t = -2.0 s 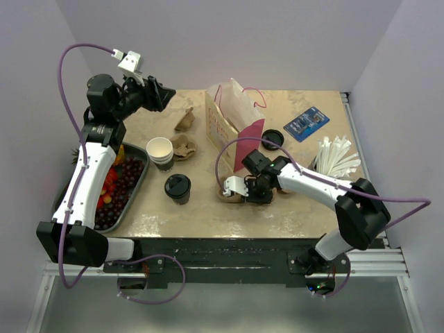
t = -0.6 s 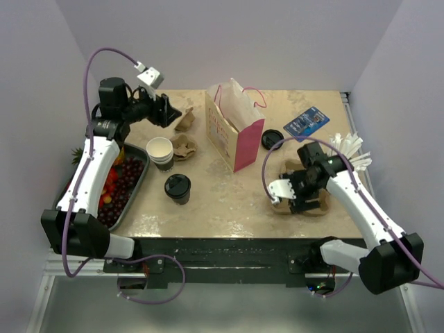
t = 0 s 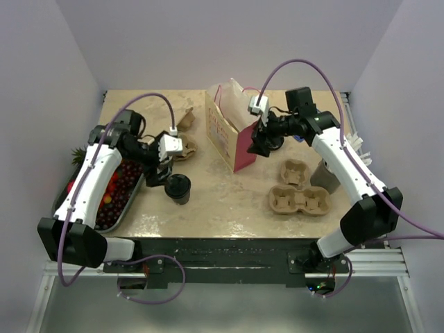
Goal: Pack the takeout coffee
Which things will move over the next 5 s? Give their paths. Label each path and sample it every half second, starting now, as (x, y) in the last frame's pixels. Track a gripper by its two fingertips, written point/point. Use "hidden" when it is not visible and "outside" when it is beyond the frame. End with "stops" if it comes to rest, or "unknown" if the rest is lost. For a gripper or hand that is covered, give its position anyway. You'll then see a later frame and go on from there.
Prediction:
black lidded coffee cup: (178, 189) (178, 189) (178, 189) (179, 190) (182, 191) (189, 164) (196, 120) (202, 115) (206, 119) (211, 133) (223, 146)
paper bag with pink handles: (234, 128) (234, 128) (234, 128) (234, 128) (234, 128) (233, 126) (238, 127) (227, 148) (221, 162) (221, 164) (220, 167)
brown two-cup carrier: hidden hidden hidden hidden hidden hidden (238, 133) (229, 154) (224, 169) stops
robot's left gripper: (169, 159)/(172, 183) (183, 175)/(175, 197) (182, 175)/(174, 197) (182, 176)/(175, 195) (184, 176)/(178, 196) (187, 158)/(184, 180) (182, 101)/(188, 129) (193, 92)/(198, 120) (187, 97)/(193, 126) (198, 116)/(198, 145) (219, 130)/(211, 156)
robot's right gripper: (247, 151)/(253, 130) (239, 136)/(247, 118) (238, 134)/(247, 116) (236, 108)/(250, 88) (244, 93)/(265, 82) (250, 107)/(251, 106) (246, 112)/(246, 112) (231, 129)/(232, 128) (233, 137)/(234, 136) stops

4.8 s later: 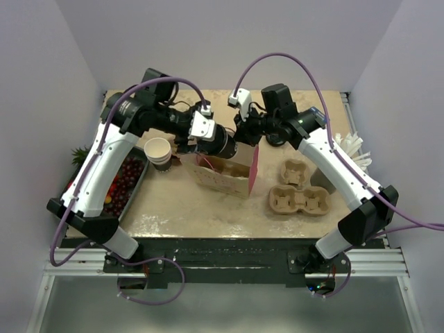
black lidded coffee cup: (220, 143) (229, 154) (233, 167) (233, 169) hidden hidden hidden hidden hidden hidden hidden
paper bag with pink handles: (221, 166) (218, 168) (217, 170) (217, 172) (218, 173) stops
robot's left gripper: (215, 125)/(209, 151) (229, 136)/(219, 160) (234, 152)/(222, 174) (238, 155)/(224, 175) (236, 161)/(221, 180) (238, 164)/(223, 181) (240, 163)/(226, 180) (236, 163)/(226, 183) (236, 168)/(224, 186) stops
robot's right gripper: (233, 138)/(234, 138) (231, 141)/(231, 140) (229, 142)/(230, 142) (228, 145)/(229, 144) (228, 146)/(228, 146) (230, 146)/(231, 145) (233, 146)/(233, 146) (228, 148)/(228, 147) (226, 145)/(233, 135) (226, 115)/(232, 107) (233, 95)/(238, 86)

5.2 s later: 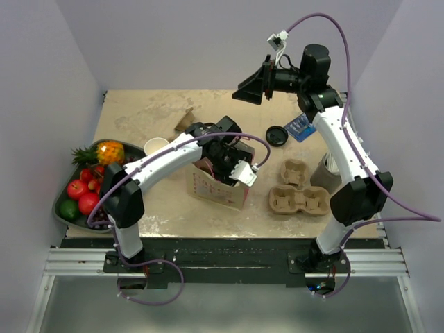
paper bag with pink handles: (220, 176) (220, 176) (220, 176) (217, 177) (216, 178) (212, 172) (211, 186) (211, 190) (214, 182) (216, 180) (217, 184)
robot's left gripper: (239, 168)/(227, 185) (237, 169)/(228, 187) (236, 168)/(228, 188) (233, 171)/(225, 190) (231, 172)/(223, 192) (230, 158)/(225, 179) (231, 162)/(228, 183) (234, 173)/(229, 194) (236, 165)/(232, 187) (232, 162)/(231, 184) (233, 175)/(229, 197)
robot's right gripper: (232, 95)/(238, 86) (232, 95)/(239, 86) (233, 103)/(240, 95) (235, 133)/(240, 124) (229, 148)/(230, 147) (214, 137)/(214, 136) (225, 158)/(225, 158) (225, 158)/(225, 158) (226, 148)/(226, 147) (232, 142)/(232, 141) (229, 148)/(229, 147)

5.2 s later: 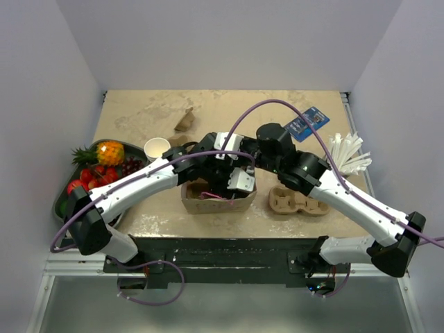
paper bag with pink handles: (219, 186) (218, 176) (222, 172) (225, 167) (230, 164) (235, 160) (241, 157) (247, 156) stops
robot's left gripper: (235, 174)/(230, 195) (235, 164)/(231, 185) (238, 164)/(232, 184) (241, 164)/(235, 185) (243, 148)/(239, 169) (253, 153)/(249, 174) (251, 154)/(247, 174) (248, 152)/(245, 172) (249, 149)/(246, 169) (251, 147)/(249, 167) (250, 139)/(250, 160)
robot's right gripper: (228, 147)/(228, 146) (227, 142)/(229, 137) (230, 141)/(234, 133) (226, 143)/(237, 121) (219, 131)/(231, 111) (222, 89)/(237, 75) (230, 80)/(250, 65) (230, 83)/(250, 68) (230, 82)/(251, 68) (231, 81)/(252, 67) (233, 80)/(254, 66)

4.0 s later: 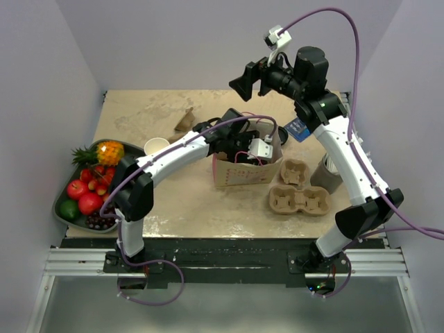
black lidded coffee cup: hidden hidden hidden (257, 153) hidden hidden hidden hidden (248, 129) (233, 98) (188, 142)
paper bag with pink handles: (247, 156) (247, 156) (247, 156) (248, 156) (247, 160) (247, 162) (249, 164) (246, 157) (242, 147) stops
robot's left gripper: (249, 149)/(246, 169) (251, 147)/(249, 167) (250, 139)/(250, 160) (248, 138)/(243, 159) (253, 153)/(240, 170) (257, 158)/(241, 172) (257, 157)/(241, 171) (252, 140)/(240, 157) (245, 112)/(240, 136) (218, 83)/(219, 112) (176, 142)/(172, 169)
robot's right gripper: (230, 82)/(251, 68) (231, 81)/(252, 67) (233, 80)/(254, 66) (234, 80)/(255, 66) (236, 79)/(258, 66) (236, 79)/(257, 66) (236, 78)/(257, 65) (242, 77)/(263, 65) (248, 80)/(268, 71) (252, 77)/(274, 69) (253, 77)/(275, 69)

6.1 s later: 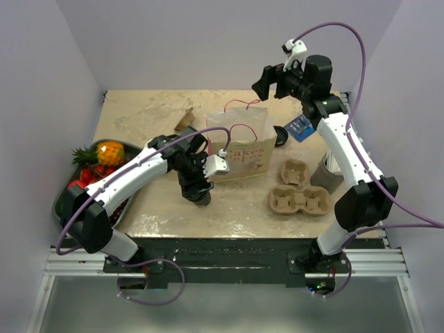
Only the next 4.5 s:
black lidded coffee cup: (199, 191) (200, 189) (202, 190) (203, 191) (203, 192) (197, 195) (190, 201) (185, 206) hidden (207, 119)
paper bag with pink handles: (241, 145) (241, 145) (241, 145) (241, 145) (242, 144) (234, 149) (228, 153) (227, 158) (226, 163) (226, 166)
robot's left gripper: (194, 178)/(197, 197) (198, 176)/(202, 195) (199, 177)/(203, 196) (200, 178)/(202, 198) (199, 178)/(202, 199) (197, 178)/(199, 199) (188, 190)/(187, 211) (180, 186)/(180, 209) (151, 152)/(161, 175) (183, 101)/(191, 131)
robot's right gripper: (253, 86)/(274, 78) (253, 88)/(274, 80) (252, 90)/(272, 82) (241, 90)/(254, 75) (245, 110)/(247, 107) (236, 130)/(236, 129) (244, 135)/(245, 134) (244, 138)/(244, 138) (243, 144)/(244, 143) (242, 147)/(242, 147)

